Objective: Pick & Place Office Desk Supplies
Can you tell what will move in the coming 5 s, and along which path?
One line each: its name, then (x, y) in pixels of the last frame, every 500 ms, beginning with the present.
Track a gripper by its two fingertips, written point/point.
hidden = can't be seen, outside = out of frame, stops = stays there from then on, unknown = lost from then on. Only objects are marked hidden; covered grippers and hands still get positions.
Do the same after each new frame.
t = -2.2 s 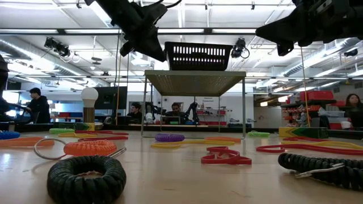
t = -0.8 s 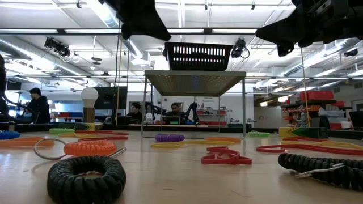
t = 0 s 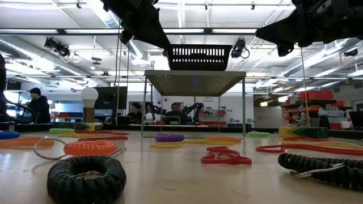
robot's left gripper: (169, 48)/(169, 48) (152, 34)/(152, 34) (134, 50)/(134, 50) (123, 67)/(123, 67) (125, 70)/(125, 69) stops
robot's right gripper: (258, 32)/(257, 33) (258, 33)/(257, 34) (258, 38)/(258, 39) (274, 72)/(274, 73) (310, 120)/(310, 120) (326, 139)/(327, 140) (324, 142)/(324, 141) (292, 66)/(292, 66) outside (197, 42)/(197, 42) (189, 67)/(189, 67)

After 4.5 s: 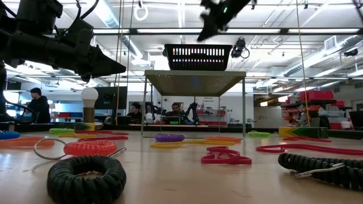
robot's left gripper: (125, 70)/(125, 69) (125, 70)/(125, 69) (125, 70)/(125, 69) (125, 70)/(125, 69) (125, 70)/(125, 69) (125, 70)/(125, 69) (127, 64)/(127, 63) (130, 54)/(131, 53) (151, 33)/(151, 33) (100, 60)/(99, 57) (25, 113)/(22, 111)
robot's right gripper: (197, 42)/(197, 42) (189, 67)/(189, 67) (189, 70)/(189, 70) (194, 64)/(197, 63) (216, 33)/(216, 33) (234, 43)/(234, 43) (243, 51)/(243, 52) (243, 52)/(242, 52) (244, 56)/(244, 56) (246, 58)/(245, 59) (246, 59)/(245, 59)

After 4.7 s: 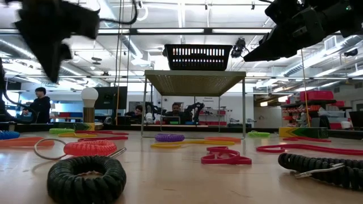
blue coil keychain: (8, 135) (14, 128) (20, 120) (46, 97) (144, 18) (194, 40) (197, 55) (199, 61) stops
robot's left gripper: (50, 85)/(46, 80) (5, 125)/outside (1, 139)/outside (44, 87)/(43, 87) (149, 12)/(149, 11) (196, 34)/(196, 33) (198, 47)/(200, 44) (181, 38)/(182, 36) (150, 38)/(150, 37) (127, 55)/(127, 54) (126, 58)/(127, 58)
robot's right gripper: (246, 58)/(245, 59) (246, 58)/(245, 58) (245, 58)/(245, 58) (245, 58)/(245, 58) (244, 55)/(244, 55) (244, 55)/(244, 55) (244, 55)/(243, 55) (244, 55)/(244, 55) (244, 55)/(243, 56) (267, 74)/(267, 75) (303, 76)/(301, 81)

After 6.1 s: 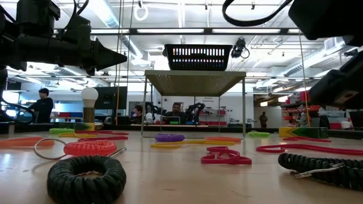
Crayola crayon box: hidden hidden (343, 147) (342, 149) (341, 151) (275, 105) (200, 136) stops
black coil keychain: (324, 171) (324, 171) (298, 165) (294, 165) (289, 165) (276, 165) stops
purple coil keychain: (170, 138) (170, 138) (170, 138) (170, 138) (170, 138) (170, 138) (151, 137) stops
robot's left gripper: (127, 59)/(127, 58) (127, 59)/(127, 58) (127, 59)/(127, 58) (127, 59)/(127, 58) (127, 59)/(127, 58) (127, 59)/(127, 58) (127, 59)/(127, 58) (127, 59)/(127, 58) (129, 52)/(129, 51) (135, 33)/(135, 32) (160, 53)/(161, 50)
robot's right gripper: outside outside (314, 61)/(314, 61) (339, 105)/(325, 120) (341, 137)/(339, 139) (264, 68)/(263, 68) (236, 74)/(236, 74) (230, 86)/(233, 92) (241, 104)/(241, 104) (255, 71)/(255, 71) (258, 50)/(258, 51)

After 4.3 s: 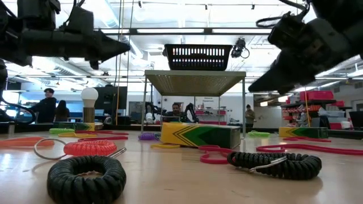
Crayola crayon box: (200, 136) (200, 136) (201, 136) (203, 137) (200, 132) (191, 116) (171, 101) (154, 100) (149, 105) (147, 110) (147, 110)
red rubber band: (219, 155) (219, 155) (219, 155) (219, 155) (212, 155) (208, 156) stops
yellow rubber band: (191, 144) (191, 144) (191, 144) (192, 143) (190, 144) (189, 143) (182, 140) (185, 142) stops
robot's left gripper: (130, 47)/(131, 46) (154, 37)/(154, 35) (164, 98)/(170, 89) (173, 129)/(182, 122) (176, 125)/(177, 125) (175, 88)/(175, 88) (162, 75)/(162, 75) (147, 73)/(147, 73) (142, 84)/(142, 84) (146, 85)/(145, 86) (148, 79)/(146, 83)
robot's right gripper: (251, 87)/(250, 88) (258, 57)/(257, 57) (259, 53)/(258, 53) stops

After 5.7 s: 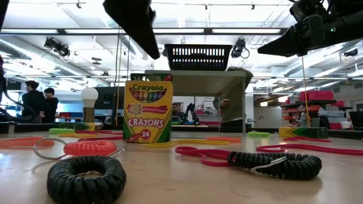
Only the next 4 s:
Crayola crayon box: (147, 110) (147, 110) (149, 109) (151, 104) (135, 104) (135, 106) (134, 109) stops
robot's left gripper: (156, 60)/(154, 59) (148, 77)/(143, 77) (137, 98)/(133, 99) (143, 93)/(146, 90) (118, 91)/(126, 89) (120, 94)/(131, 92) (111, 101)/(127, 98) (121, 86)/(144, 79) (121, 91)/(133, 89)

